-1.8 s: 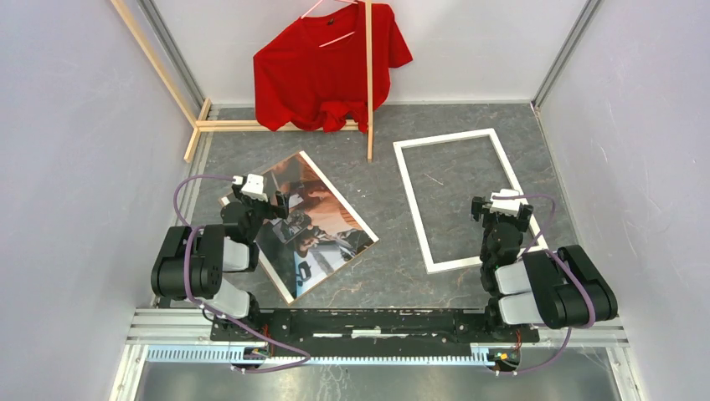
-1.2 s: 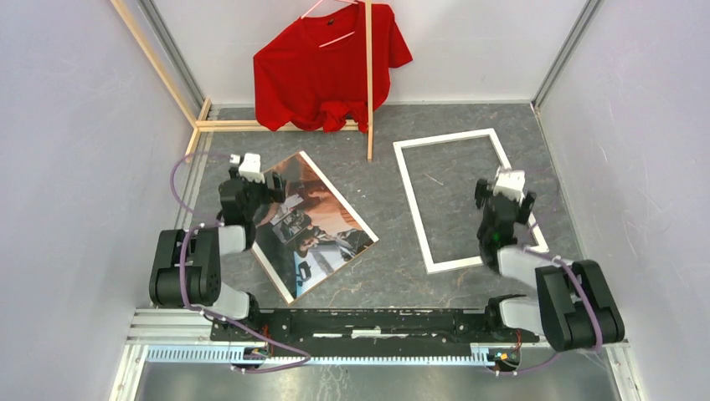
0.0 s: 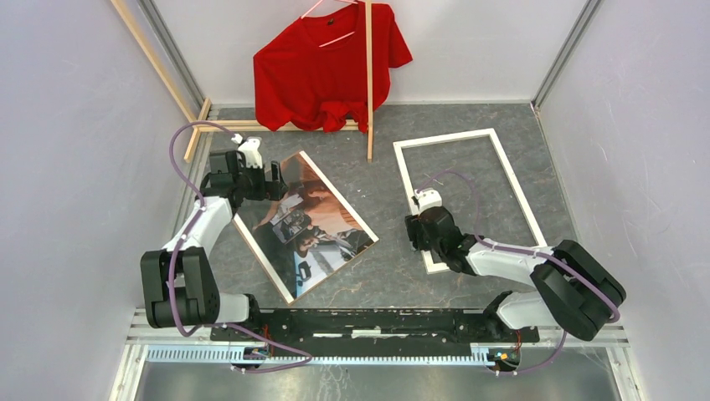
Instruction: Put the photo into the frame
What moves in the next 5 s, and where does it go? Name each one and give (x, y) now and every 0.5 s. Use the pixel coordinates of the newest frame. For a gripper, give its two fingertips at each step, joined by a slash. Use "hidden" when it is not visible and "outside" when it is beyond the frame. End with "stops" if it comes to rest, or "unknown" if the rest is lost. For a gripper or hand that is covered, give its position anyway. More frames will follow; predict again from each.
white wooden picture frame: (465, 197) (456, 194) (446, 190) (433, 186) (412, 181) (397, 179) (395, 183) (401, 177) (403, 172) (414, 175) (424, 181)
robot's left gripper: (261, 186)/(287, 188) (270, 192)/(295, 198) (294, 190)/(319, 201) (314, 178)/(337, 194) (333, 168)/(357, 183) (339, 157)/(364, 170) (348, 142)/(374, 155) (365, 137)/(391, 152) (375, 139)/(401, 154) (381, 138)/(407, 154) (351, 177)/(371, 197)
robot's right gripper: (411, 235)/(428, 229) (421, 237)/(426, 236) (409, 211)/(414, 212) (398, 193)/(402, 195) (391, 180)/(394, 182) (386, 179)/(388, 182) (381, 186)/(383, 190) (380, 156)/(400, 163) (398, 162)/(421, 162) (426, 149)/(443, 150) (458, 158)/(466, 159)

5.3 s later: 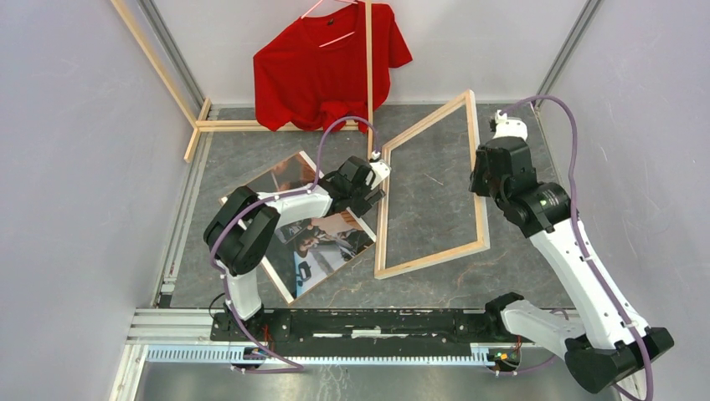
white wooden picture frame: (429, 188) (434, 203) (432, 213) (431, 218) (432, 218) (436, 214) stops
robot's left gripper: (343, 181)/(362, 202) (349, 181)/(368, 202) (351, 182)/(369, 203) (351, 184)/(369, 205) (351, 189)/(369, 210) (355, 198)/(371, 221) (358, 204)/(374, 227) (266, 153)/(293, 167) (195, 207)/(225, 216) (200, 228)/(229, 238) (208, 213)/(236, 222)
robot's right gripper: (474, 175)/(482, 176) (488, 201)/(493, 200) (490, 221)/(494, 221) (485, 229)/(486, 229) (486, 224)/(491, 224) (481, 210)/(487, 211) (465, 217)/(481, 220) (379, 193)/(399, 189) (340, 214)/(359, 208) (328, 238)/(346, 231) (340, 222)/(360, 218)

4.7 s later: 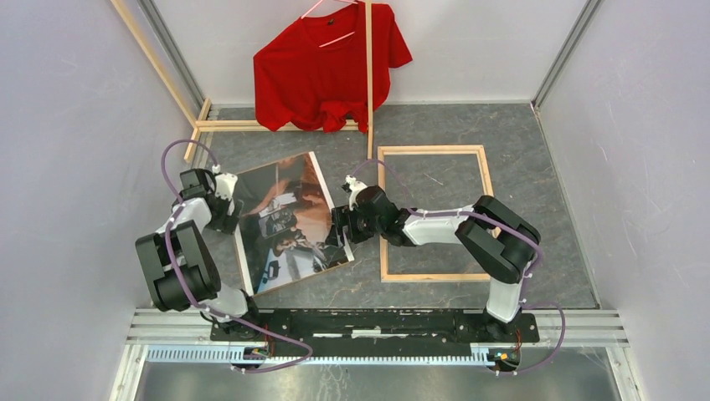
robot's left gripper: (202, 220)/(230, 229) (209, 209)/(237, 217) (219, 204)/(246, 212) (227, 197)/(253, 206) (226, 195)/(253, 205) (226, 195)/(253, 205) (226, 195)/(253, 205) (226, 196)/(253, 205) (203, 195)/(232, 201) (203, 204)/(231, 210) (210, 198)/(238, 205)
robot's right gripper: (328, 241)/(347, 234) (336, 203)/(356, 200) (326, 197)/(346, 194) (320, 204)/(340, 198) (319, 211)/(339, 203) (318, 210)/(337, 201) (307, 204)/(326, 195) (320, 185)/(340, 181) (327, 183)/(347, 180) (324, 175)/(342, 175) (321, 172)/(338, 174)

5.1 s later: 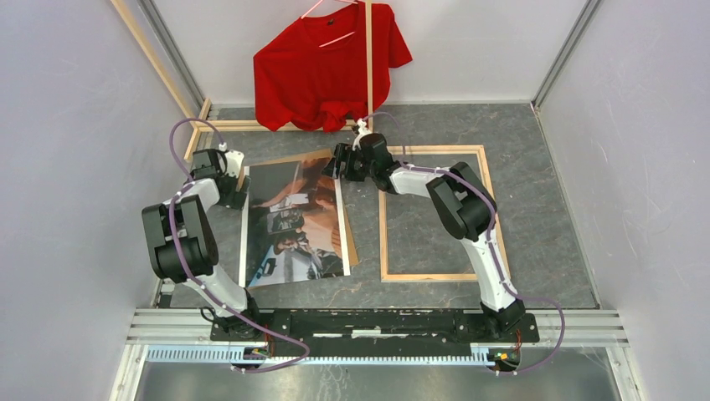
clear plastic sheet: (292, 219) (293, 218) (293, 216) (304, 213) (360, 208) (407, 216) (407, 217) stops
robot's left gripper: (211, 196)/(239, 204) (213, 194)/(241, 202) (214, 194)/(241, 202) (214, 194)/(241, 202) (220, 187)/(248, 198) (279, 183)/(301, 202) (309, 192)/(326, 214) (319, 198)/(335, 221) (322, 195)/(338, 218) (328, 194)/(344, 217) (331, 193)/(346, 217)
robot's right gripper: (323, 173)/(340, 174) (318, 171)/(336, 169) (314, 172)/(330, 171) (327, 179)/(328, 179) (409, 159)/(409, 159) (451, 190)/(453, 190) (456, 203)/(483, 207) (449, 238)/(473, 246) (439, 247)/(459, 255) (434, 248)/(446, 258) (437, 245)/(442, 251)

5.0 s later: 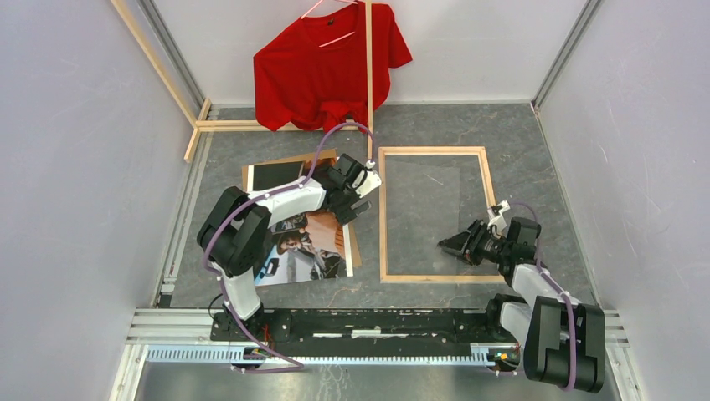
white wooden picture frame: (438, 213) (438, 213) (438, 213) (438, 213) (438, 213) (436, 213) (431, 216) (427, 218) (424, 221) stops
clear plastic sheet: (406, 223) (406, 219) (405, 215) (414, 204) (438, 188) (456, 186) (454, 187) (447, 186) (426, 181) (405, 176) (402, 195)
robot's left gripper: (331, 193)/(346, 216) (334, 193)/(349, 216) (336, 193)/(351, 216) (336, 193)/(351, 216) (349, 180)/(366, 202) (370, 197)/(389, 214) (375, 204)/(386, 216) (364, 207)/(373, 220) (352, 200)/(367, 223) (303, 153)/(326, 169) (301, 182)/(323, 197)
robot's right gripper: (439, 243)/(442, 247) (448, 221)/(448, 222) (439, 227)/(443, 231) (436, 229)/(437, 229) (471, 181)/(471, 181) (488, 178)/(488, 178) (487, 175)/(487, 175) (482, 176)/(482, 176) (477, 175)/(477, 175) (416, 171)/(416, 171) (422, 233)/(422, 233)

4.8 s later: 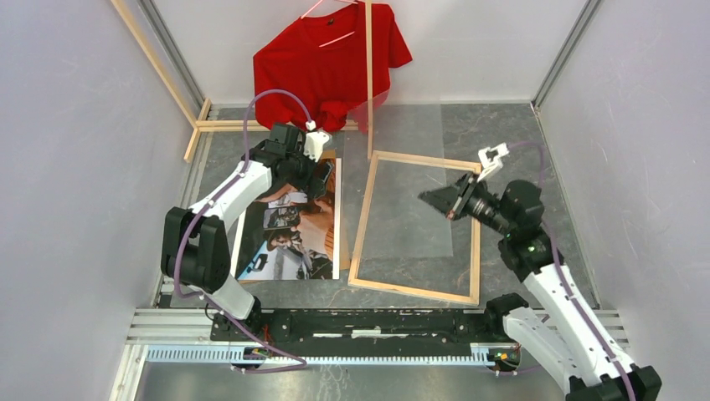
clear plastic sheet: (399, 184) (405, 212) (408, 224) (409, 222) (413, 222) (415, 220) (416, 218) (418, 218) stops
robot's left gripper: (302, 176)/(324, 191) (301, 189)/(323, 204) (318, 197)/(337, 215) stops
robot's right gripper: (421, 193)/(421, 193) (432, 234)/(432, 234) (435, 242)/(436, 243) (433, 240)/(438, 241) (441, 234)/(444, 235) (448, 235)/(450, 236) (452, 235)/(454, 235) stops

